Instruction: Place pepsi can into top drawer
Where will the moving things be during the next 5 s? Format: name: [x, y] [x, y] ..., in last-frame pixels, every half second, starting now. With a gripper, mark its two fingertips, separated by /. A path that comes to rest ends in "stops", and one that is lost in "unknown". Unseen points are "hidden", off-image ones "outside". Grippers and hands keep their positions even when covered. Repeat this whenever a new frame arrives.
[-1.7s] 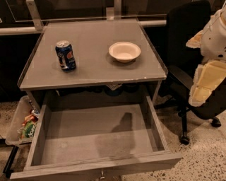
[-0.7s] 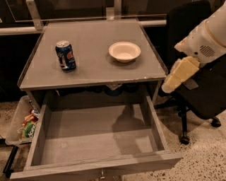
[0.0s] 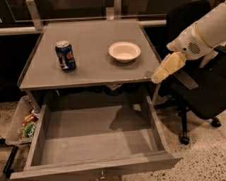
robot gripper: [155, 81]/[168, 46] [137, 73]/[151, 43] [118, 66]/[132, 38] [107, 61]/[120, 34] [99, 59]/[113, 32] [88, 55]/[101, 30] [78, 53]/[92, 28] [70, 55]/[85, 31] [65, 60]/[80, 35] [63, 58]/[75, 33] [63, 54]/[73, 31]

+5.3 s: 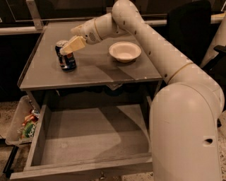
blue pepsi can: [66, 56] [62, 54] [51, 56] stops
robot gripper: [62, 52]/[72, 31] [63, 47]/[67, 36] [65, 42]/[65, 40] [65, 42]/[65, 40] [65, 42]/[65, 40] [63, 47]/[67, 37] [63, 54]/[76, 28] [60, 54]/[73, 27] [58, 54]/[69, 27] [54, 53]/[63, 25] [50, 53]/[60, 25]

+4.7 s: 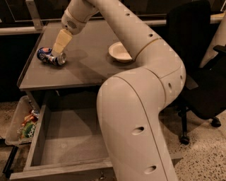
blue pepsi can: [52, 57] [52, 56] [53, 56] [53, 56] [53, 56] [53, 56] [52, 57] [52, 58] [53, 53] [56, 47] [63, 42]
robot gripper: [55, 53]/[64, 25] [48, 53]/[58, 26] [44, 54]/[53, 27] [40, 57]/[49, 30] [37, 62]/[47, 35] [35, 64]/[46, 39] [36, 64]/[44, 43] [39, 63]/[43, 50] [41, 58]/[44, 45] [44, 51]/[47, 38] [50, 46]/[53, 32]

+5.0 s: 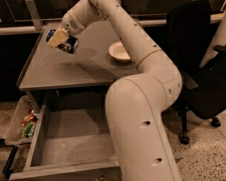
blue pepsi can: [63, 42] [62, 46] [61, 48] [63, 44] [64, 36] [63, 34] [63, 45] [62, 60] [62, 70] [61, 81] [63, 95]
robot gripper: [50, 46]/[53, 32] [49, 50]/[52, 36] [48, 52]/[51, 38] [49, 47]/[52, 32] [48, 37]/[51, 22] [46, 35]/[49, 20] [44, 44]/[48, 29] [43, 59]/[47, 44] [43, 69]/[47, 55] [42, 80]/[47, 66] [44, 93]/[48, 80]

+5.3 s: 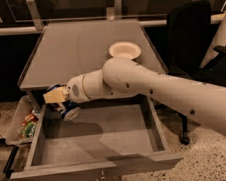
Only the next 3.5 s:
blue pepsi can: [64, 102] [68, 114] [73, 127] [78, 135] [82, 137] stops
robot gripper: [46, 100]/[50, 87] [52, 111]/[56, 100] [59, 123]/[63, 113] [65, 131]/[69, 122] [69, 132]/[73, 123] [71, 133]/[75, 124] [70, 133]/[75, 123] [67, 133]/[77, 123]

